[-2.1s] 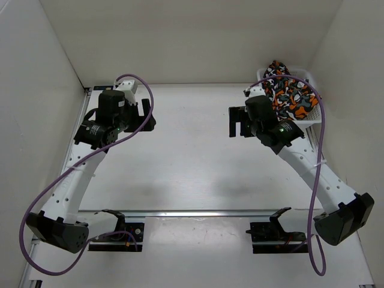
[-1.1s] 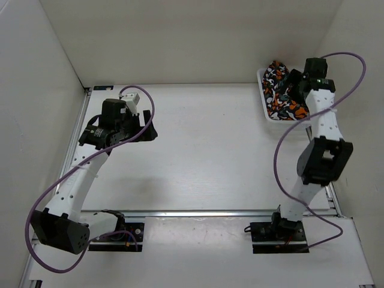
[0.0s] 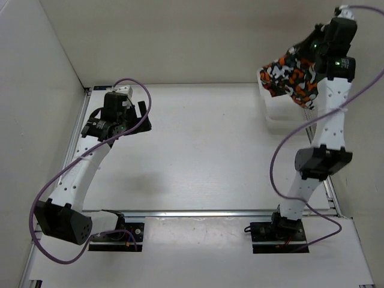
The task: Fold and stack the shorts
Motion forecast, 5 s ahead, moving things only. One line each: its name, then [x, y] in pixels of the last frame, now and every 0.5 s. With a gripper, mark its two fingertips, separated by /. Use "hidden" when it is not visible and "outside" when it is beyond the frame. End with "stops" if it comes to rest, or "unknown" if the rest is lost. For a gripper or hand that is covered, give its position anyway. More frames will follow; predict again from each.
orange camouflage shorts: [293, 75] [232, 130] [216, 147] [209, 155] [209, 155] [202, 150] [193, 144] [187, 144] [183, 150] [180, 155] [179, 156]
robot's left gripper: [130, 128]/[150, 124] [99, 111]/[122, 102] [145, 134]/[147, 133] [172, 117]/[190, 113] [189, 127]/[189, 127] [176, 82]/[176, 82] [182, 76]/[182, 76] [137, 128]/[156, 122] [143, 124]/[161, 117] [161, 128]/[161, 128] [158, 118]/[158, 118]
robot's right gripper: [297, 46]/[297, 46] [205, 90]/[221, 87] [247, 123]/[251, 124] [234, 147]/[253, 150] [238, 148]/[238, 148] [238, 78]/[241, 79] [218, 147]/[231, 148] [232, 139]/[248, 140] [217, 151]/[233, 151] [205, 154]/[208, 154] [200, 144]/[217, 140]

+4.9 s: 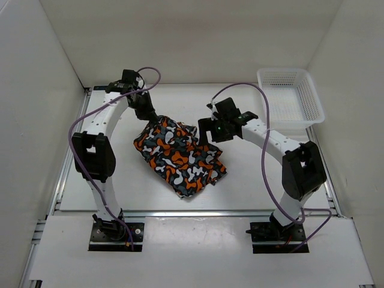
orange camouflage shorts: [179, 156] [178, 154] [183, 126] [185, 125] [190, 137] [191, 139] [191, 139] [193, 137] [195, 135] [197, 132] [198, 127]
robot's left gripper: [159, 120]/[159, 120] [157, 112]/[157, 112] [155, 73]/[155, 73] [142, 95]/[149, 91] [135, 137]/[135, 137] [145, 187]/[160, 176] [157, 179]/[159, 178] [157, 164]/[157, 164] [152, 169]/[159, 166] [162, 173]/[167, 171] [156, 150]/[156, 150]
robot's right gripper: [200, 144]/[216, 141] [202, 152]/[202, 152] [213, 93]/[213, 93] [240, 105]/[240, 105] [250, 140]/[250, 140] [236, 164]/[254, 169] [243, 157]/[254, 166] [246, 153]/[246, 153] [248, 146]/[248, 146] [249, 148]/[249, 148] [252, 147]/[252, 147]

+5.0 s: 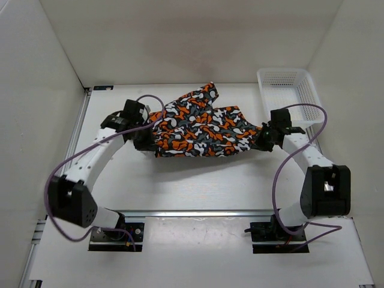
orange camouflage shorts: [198, 127] [192, 141] [194, 143] [194, 143] [197, 145] [200, 148] [196, 139] [190, 94] [190, 128] [193, 146] [193, 148]
robot's left gripper: [156, 150]/[156, 150] [158, 150]/[158, 150] [152, 144]/[153, 144] [156, 156]/[173, 152] [169, 160]/[169, 160] [165, 178]/[165, 178] [162, 161]/[162, 161] [142, 68]/[142, 68] [147, 155]/[147, 155] [141, 159]/[150, 154] [134, 169]/[145, 160]
robot's right gripper: [252, 147]/[252, 147] [253, 150]/[253, 150] [251, 140]/[264, 146] [253, 146]/[266, 152] [254, 147]/[267, 154] [245, 165]/[260, 174] [248, 166]/[248, 166] [255, 60]/[255, 60] [249, 152]/[249, 152] [253, 163]/[253, 163] [254, 163]/[254, 163]

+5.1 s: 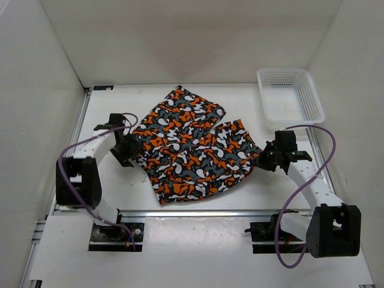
orange camouflage shorts: [193, 148] [195, 139] [196, 127] [194, 127] [194, 127] [195, 126] [195, 126] [196, 126] [196, 125] [192, 116] [190, 122]
robot's left gripper: [133, 165]/[143, 157] [135, 143]/[135, 143] [133, 115]/[144, 106] [129, 134]/[134, 130] [149, 169]/[160, 161] [151, 162]/[159, 156] [147, 159]/[157, 151] [152, 156]/[160, 150] [157, 151]/[157, 151] [143, 113]/[143, 113] [118, 93]/[119, 93]
robot's right gripper: [254, 163]/[254, 163] [254, 164]/[254, 164] [244, 171]/[244, 171] [235, 162]/[235, 162] [237, 166]/[237, 166] [239, 166]/[239, 166] [240, 168]/[240, 168] [241, 168]/[241, 168] [241, 168]/[241, 168] [245, 137]/[245, 137] [293, 90]/[293, 90]

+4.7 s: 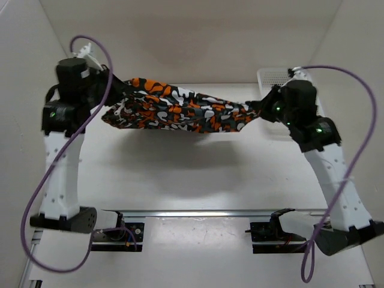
orange camouflage shorts: [179, 109] [198, 131] [203, 145] [193, 150] [183, 154] [177, 164] [175, 171] [174, 174] [175, 177] [176, 179] [179, 174]
robot's left gripper: [131, 89]/[131, 88] [116, 100]/[116, 100] [135, 100]/[136, 100] [145, 111]/[146, 111] [138, 109]/[138, 108] [124, 124]/[125, 123] [114, 149]/[121, 142] [104, 154]/[117, 142] [111, 164]/[124, 152] [119, 161]/[119, 160] [119, 160]/[119, 160]
robot's right gripper: [256, 106]/[256, 106] [320, 92]/[320, 92] [290, 66]/[290, 66] [242, 94]/[242, 94] [235, 108]/[235, 108] [217, 160]/[217, 160] [206, 200]/[206, 200] [195, 208]/[196, 208] [205, 190]/[226, 181] [211, 187]/[229, 188] [224, 179]/[225, 179]

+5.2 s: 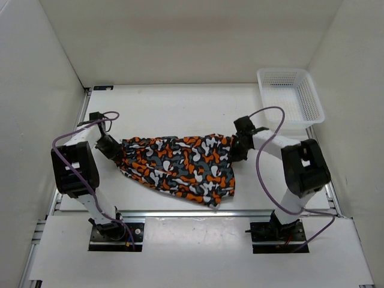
orange camouflage shorts: [183, 167] [190, 150] [190, 149] [190, 149] [190, 148] [191, 149] stops
robot's left gripper: [123, 160]/[124, 159] [120, 146]/[132, 135] [126, 161]/[131, 157] [129, 157]/[137, 152] [134, 154]/[136, 153] [133, 148]/[133, 148] [134, 161]/[135, 160] [131, 165]/[134, 162] [132, 164]/[138, 160] [135, 163]/[137, 161] [133, 158]/[136, 157]
robot's right gripper: [229, 161]/[229, 161] [227, 127]/[242, 132] [239, 155]/[254, 159] [240, 160]/[255, 164] [240, 161]/[255, 166] [240, 163]/[255, 167] [240, 167]/[256, 171] [240, 166]/[256, 171] [241, 167]/[256, 172] [241, 167]/[256, 172] [239, 173]/[257, 178]

